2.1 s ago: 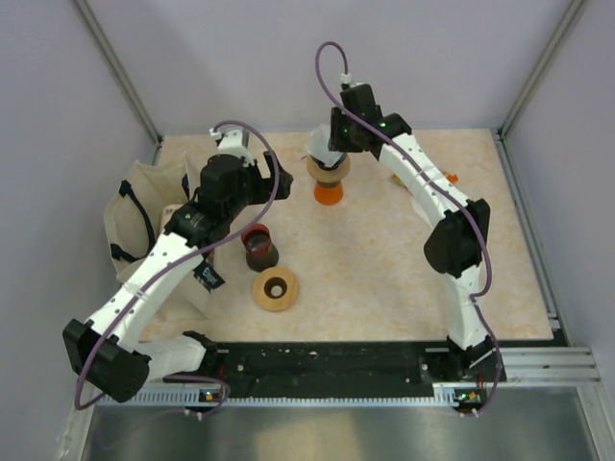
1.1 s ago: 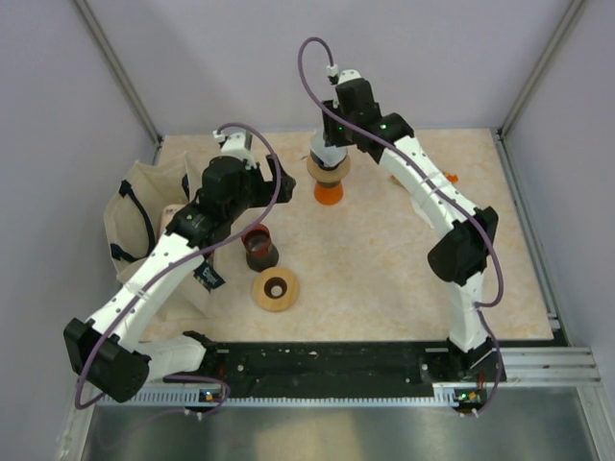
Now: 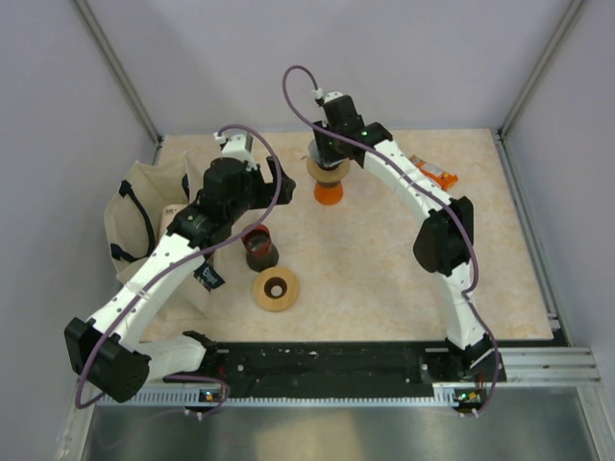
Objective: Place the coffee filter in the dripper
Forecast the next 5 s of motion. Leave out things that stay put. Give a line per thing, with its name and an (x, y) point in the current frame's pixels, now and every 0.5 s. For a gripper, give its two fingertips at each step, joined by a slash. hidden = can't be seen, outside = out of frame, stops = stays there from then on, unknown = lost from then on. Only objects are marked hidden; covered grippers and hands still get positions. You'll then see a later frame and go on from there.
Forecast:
robot's left gripper: (260, 187)/(293, 183) (260, 188)/(293, 184) (260, 189)/(293, 185) (261, 190)/(293, 186) (261, 191)/(293, 187) (256, 199)/(288, 195) (251, 214)/(283, 209) (242, 223)/(273, 218) (232, 234)/(264, 228) (226, 235)/(259, 227) (223, 235)/(256, 227)
robot's right gripper: (319, 156)/(331, 153) (319, 158)/(330, 155) (318, 153)/(330, 149) (317, 149)/(332, 145) (321, 132)/(346, 125) (401, 169)/(441, 169) (391, 214)/(424, 217) (299, 271)/(323, 266) (278, 280)/(298, 274) (279, 282)/(295, 277) (294, 285)/(304, 281)

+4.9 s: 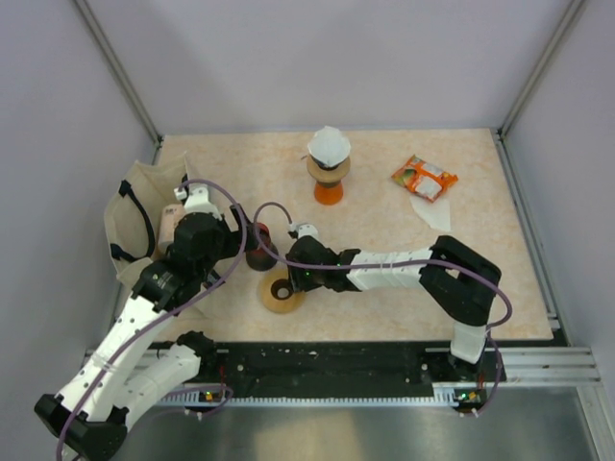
wooden ring: (283, 291) (283, 251) (257, 228) (256, 235) stops
robot's left gripper: (223, 236)/(256, 228) (218, 233)/(251, 224) (213, 234)/(246, 223) (212, 236)/(244, 223) (212, 236)/(244, 224) (226, 230)/(258, 220) (271, 215)/(298, 213) (284, 210)/(310, 211) (294, 212)/(318, 216) (300, 215)/(323, 220) (300, 214)/(324, 219)
robot's right gripper: (291, 284)/(301, 280) (294, 247)/(305, 243) (264, 221)/(274, 216) (261, 227)/(272, 222) (256, 231)/(277, 221) (290, 209)/(323, 198) (440, 208)/(473, 224) (432, 228)/(460, 245) (462, 219)/(486, 240) (482, 239)/(506, 265) (475, 247)/(497, 275)

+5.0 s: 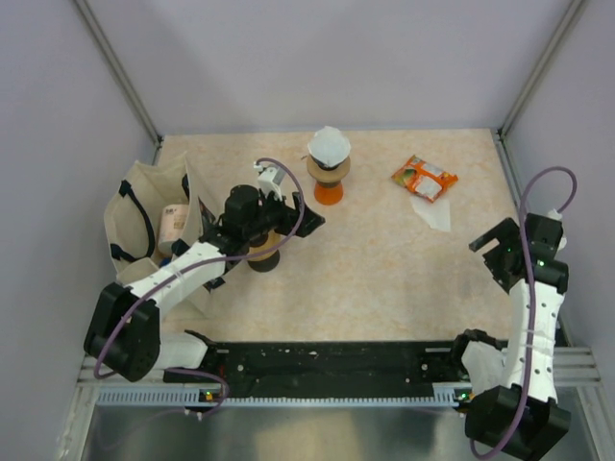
clear glass dripper: (468, 281) (465, 281) (462, 279) (428, 240) (392, 224) (370, 239) (354, 246) (351, 247) (351, 248) (340, 247) (275, 219)
robot's left gripper: (300, 214)/(323, 219) (300, 212)/(323, 217) (300, 211)/(323, 217) (301, 212)/(323, 216) (308, 204)/(329, 203) (317, 227)/(335, 237) (324, 227)/(338, 229) (337, 242)/(338, 242) (340, 244)/(340, 244) (333, 243)/(333, 243) (272, 209)/(272, 209)
robot's right gripper: (473, 248)/(495, 276) (463, 260)/(478, 283) (471, 263)/(472, 265) (427, 225)/(427, 225) (381, 234)/(381, 233) (370, 258)/(369, 258) (362, 266)/(362, 265) (361, 261)/(361, 260) (364, 262)/(363, 261) (373, 261)/(345, 236) (375, 193)/(404, 158)

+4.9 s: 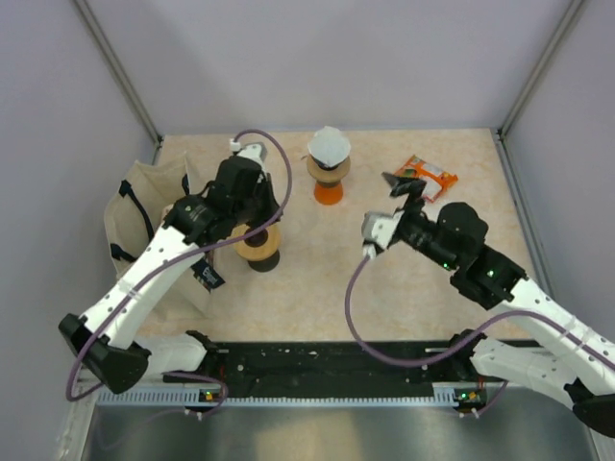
wooden ring: (257, 238) (257, 238) (257, 238) (257, 238) (257, 238) (258, 235) (261, 232) stops
clear glass dripper: (277, 220) (261, 213) (257, 219) (257, 226) (257, 226) (258, 224) (260, 221) stops
robot's left gripper: (279, 211)/(279, 211) (240, 214)/(240, 214) (240, 224)/(240, 224) (238, 227)/(238, 227) (238, 228)/(238, 228) (239, 226)/(239, 226) (242, 225)/(242, 225) (244, 222)/(244, 222) (241, 235)/(249, 232) (236, 237)/(256, 229) (228, 231)/(259, 219)
robot's right gripper: (367, 211)/(384, 172) (416, 180)/(458, 186) (423, 184)/(464, 193) stops

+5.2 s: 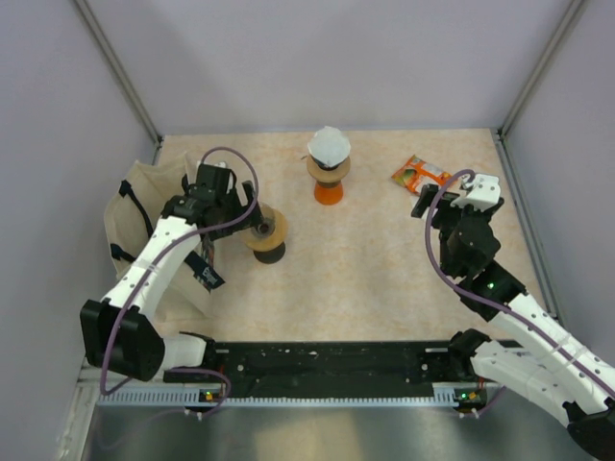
white paper coffee filter: (431, 211) (431, 211) (431, 211) (431, 211) (431, 211) (431, 211) (432, 211) (436, 208) (425, 201) (402, 215) (394, 226)
robot's left gripper: (232, 232)/(263, 221) (233, 228)/(264, 217) (233, 228)/(264, 216) (227, 224)/(259, 212) (227, 198)/(259, 189) (252, 209)/(280, 210) (250, 207)/(279, 209) (247, 206)/(277, 207) (247, 206)/(277, 207) (287, 208)/(315, 211) (345, 219)/(371, 220)
robot's right gripper: (426, 185)/(468, 193) (425, 186)/(467, 194) (425, 187)/(467, 194) (425, 188)/(467, 195) (432, 195)/(469, 201) (420, 216)/(442, 200) (422, 221)/(435, 211) (427, 216)/(428, 216) (420, 196)/(420, 196) (403, 215)/(404, 215) (390, 219)/(390, 219)

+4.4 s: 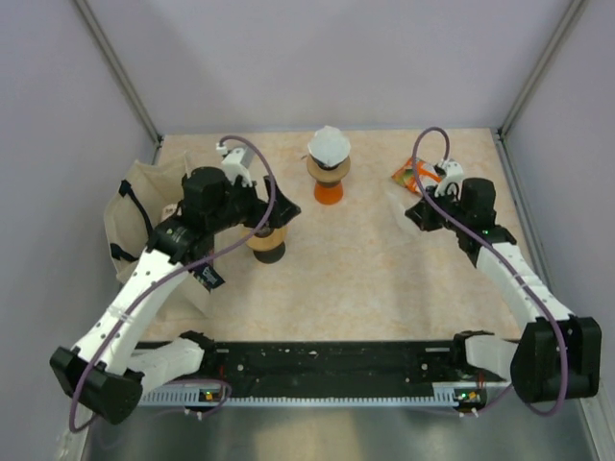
white paper coffee filter: (404, 213) (395, 224) (389, 231) (382, 229) (377, 228) (375, 228) (374, 229) (373, 230) (373, 226) (373, 220) (373, 207)
robot's left gripper: (272, 207)/(300, 209) (342, 220)/(368, 222) (355, 211)/(379, 211) (375, 217)/(377, 217) (374, 219)/(374, 219) (372, 220)/(372, 220) (372, 221)/(372, 221) (368, 219)/(374, 221) (348, 217)/(374, 224) (353, 220)/(361, 222) (360, 213)/(360, 213)
robot's right gripper: (406, 212)/(407, 212) (392, 218)/(392, 218) (384, 224)/(384, 224) (382, 224)/(382, 224) (382, 232)/(393, 220) (382, 239)/(389, 231) (378, 238)/(384, 231) (378, 234)/(379, 233) (384, 225)/(385, 225) (384, 221)/(385, 221) (377, 226)/(398, 218)

